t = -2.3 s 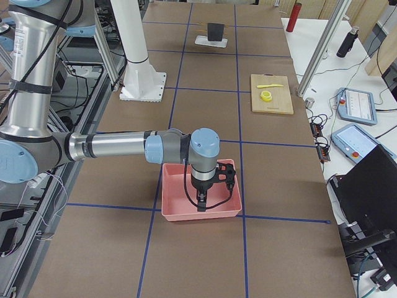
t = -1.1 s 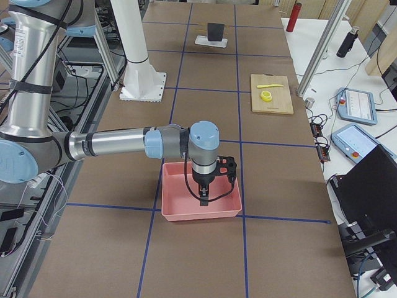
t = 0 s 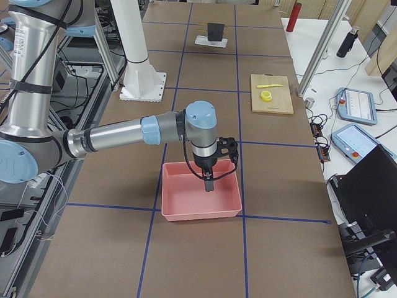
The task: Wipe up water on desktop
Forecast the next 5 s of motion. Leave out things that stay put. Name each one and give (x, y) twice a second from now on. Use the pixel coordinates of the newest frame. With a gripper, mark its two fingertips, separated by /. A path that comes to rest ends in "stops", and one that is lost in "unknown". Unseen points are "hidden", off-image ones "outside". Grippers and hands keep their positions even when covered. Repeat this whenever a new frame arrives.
dark grey cloth: (215, 32) (215, 32) (215, 32) (215, 32) (215, 32) (215, 32) (216, 32) (218, 32) (222, 31) (230, 29) (230, 31)
robot's left gripper: outside outside/(230, 1) (227, 10)/(225, 14) (223, 20)/(222, 22) (222, 24)/(221, 25) (221, 25)/(221, 26) (221, 25)/(221, 25) (222, 25)/(222, 25) (225, 24)/(225, 24) (234, 21)/(234, 21) (239, 20)/(239, 20)
robot's right gripper: (207, 170)/(210, 190) (212, 163)/(216, 182) (216, 151)/(219, 169) (217, 148)/(219, 165) (217, 148)/(219, 165) (217, 147)/(219, 165) (217, 147)/(219, 165) (218, 144)/(222, 162) (222, 132)/(228, 149) (226, 102)/(235, 115) (225, 78)/(235, 88)

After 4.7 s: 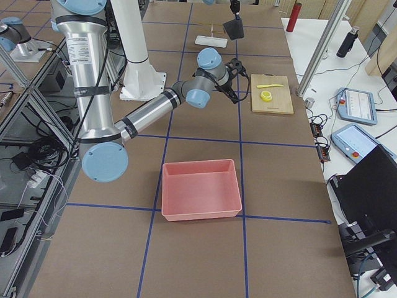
dark grey cloth: (234, 29) (227, 34) (220, 39) (213, 44) (210, 46) (206, 48) (204, 50) (204, 51) (204, 52) (204, 58) (209, 69)
robot's left gripper: (238, 20)/(238, 20) (238, 23)/(238, 23) (229, 34)/(229, 34) (215, 44)/(214, 44) (207, 45)/(207, 45) (206, 46)/(206, 46) (204, 48)/(204, 47) (204, 48)/(204, 48) (205, 48)/(204, 48) (205, 48)/(205, 48) (212, 45)/(209, 42)
robot's right gripper: (226, 89)/(235, 101) (223, 70)/(233, 78) (219, 63)/(231, 69) (214, 62)/(227, 65) (206, 63)/(219, 65) (204, 65)/(216, 67) (204, 67)/(214, 68) (202, 67)/(212, 68) (207, 69)/(209, 69) (208, 69)/(209, 69) (214, 68)/(214, 68)

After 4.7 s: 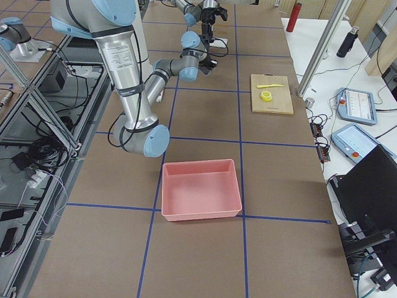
dark grey cloth: (204, 65) (213, 73) (221, 81) (228, 90) (226, 105) (217, 115) (212, 126) (211, 120) (210, 100) (209, 82) (208, 93)
robot's left gripper: (206, 48)/(206, 47) (221, 38)/(217, 34) (237, 24)/(234, 22) (244, 8)/(241, 10) outside outside outside stops
robot's right gripper: (210, 68)/(211, 68) (217, 69)/(217, 70) (225, 70)/(225, 70) (233, 80)/(233, 80) (230, 90)/(230, 90) (219, 105)/(219, 105) (210, 122)/(210, 122) (209, 106)/(209, 106) (207, 79)/(207, 79) (205, 72)/(205, 73) (202, 98)/(202, 98)

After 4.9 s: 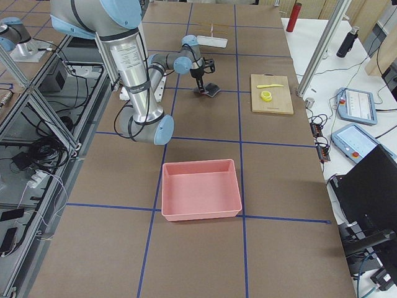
dark grey cloth: (208, 89) (207, 106) (207, 124) (206, 134) (205, 102) (205, 88) (201, 101) (196, 119) (194, 130) (199, 116) (216, 96)
robot's right gripper: (202, 92)/(202, 92) (202, 121)/(202, 121) (203, 147)/(203, 147) (206, 132)/(206, 132) (203, 88)/(203, 88) (203, 73)/(203, 73) (197, 92)/(197, 92) (189, 119)/(189, 119) (190, 132)/(191, 132) (199, 108)/(199, 108) (211, 87)/(212, 87)

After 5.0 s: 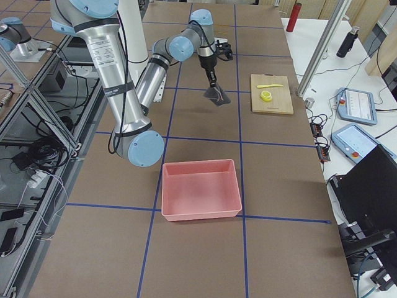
dark grey cloth: (216, 95) (212, 116) (207, 137) (202, 156) (189, 163) (181, 171) (180, 179) (179, 187) (179, 191) stops
robot's right gripper: (212, 87)/(212, 87) (219, 105)/(219, 105) (209, 135)/(210, 136) (193, 150)/(193, 150) (175, 160)/(175, 160) (171, 161)/(172, 161) (171, 158)/(174, 163) (174, 156)/(181, 174) (190, 177)/(194, 197) (194, 181)/(195, 201) (197, 180)/(197, 201)

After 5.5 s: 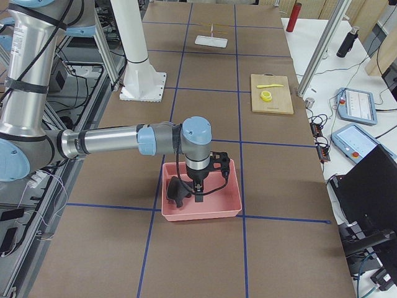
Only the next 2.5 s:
robot's right gripper: (198, 180)/(199, 200) (201, 176)/(203, 196) (202, 174)/(204, 194) stops

